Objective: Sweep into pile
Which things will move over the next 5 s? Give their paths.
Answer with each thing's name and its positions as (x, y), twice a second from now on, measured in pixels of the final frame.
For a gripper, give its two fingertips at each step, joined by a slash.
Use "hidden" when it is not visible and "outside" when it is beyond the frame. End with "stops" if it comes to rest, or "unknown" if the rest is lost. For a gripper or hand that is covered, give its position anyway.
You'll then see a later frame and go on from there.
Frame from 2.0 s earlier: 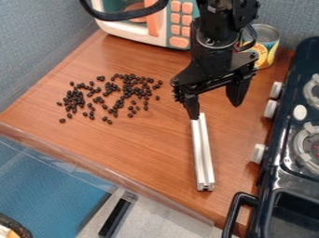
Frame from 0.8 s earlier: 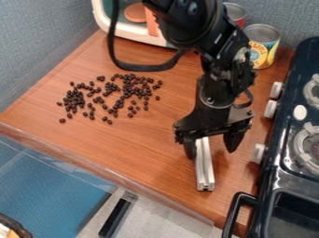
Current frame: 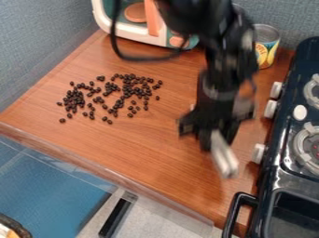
silver aluminum bar: (215, 140) (181, 84) (116, 84) (79, 96) (63, 111) (56, 117) (54, 119) (54, 121) (63, 114) (77, 102) (81, 100)
black robot gripper: (206, 151)/(227, 145) (176, 99)/(195, 89) (114, 98)/(131, 88) (79, 110)/(92, 98) (65, 125)/(76, 111) (58, 131)/(69, 117) (56, 132)/(67, 119) (55, 133)/(67, 120) (63, 126)/(75, 114) (76, 113)/(88, 102) (79, 111)/(92, 101)

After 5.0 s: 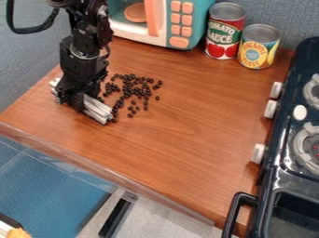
silver aluminum bar: (81, 100) (83, 102) (74, 101) (67, 104) (65, 106) (66, 101) (70, 101) (78, 104) (86, 103) (99, 103) (118, 106)
dark coffee beans: (117, 93) (117, 93) (117, 93) (117, 93) (117, 93) (117, 93) (117, 93) (119, 93) (121, 93) (125, 93) (132, 93)
black robot gripper: (79, 111)/(92, 101) (80, 114)/(93, 103) (71, 112)/(84, 100) (66, 116)/(77, 103) (63, 117)/(74, 105) (62, 111)/(75, 101) (63, 111)/(81, 105) (70, 115)/(89, 110) (78, 114)/(97, 109) (91, 114)/(110, 109) (110, 117)/(129, 113)

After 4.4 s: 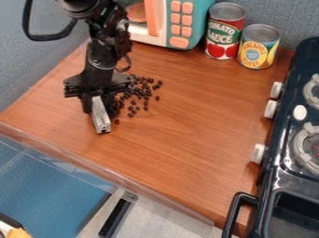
silver aluminum bar: (96, 102) (114, 105) (133, 108) (140, 109) (105, 103) (70, 98) (60, 94) (62, 89) (59, 91) (59, 92) (73, 82)
dark coffee beans: (124, 93) (131, 93) (137, 93) (143, 93) stops
black robot gripper: (87, 113)/(107, 108) (106, 117)/(126, 112) (125, 120)/(144, 115) (133, 122)/(152, 116) (101, 115)/(116, 107) (70, 109)/(80, 97) (60, 104)/(71, 92) (59, 98)/(73, 90) (55, 101)/(72, 94) (54, 102)/(72, 97) (67, 93)/(85, 88)

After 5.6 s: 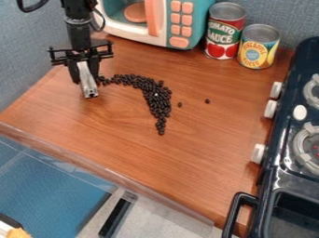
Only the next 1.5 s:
silver aluminum bar: (84, 72) (75, 70) (74, 72) (85, 78)
black robot gripper: (76, 83)/(94, 79) (68, 81)/(86, 78) (64, 81)/(83, 79) (76, 86)/(94, 86)

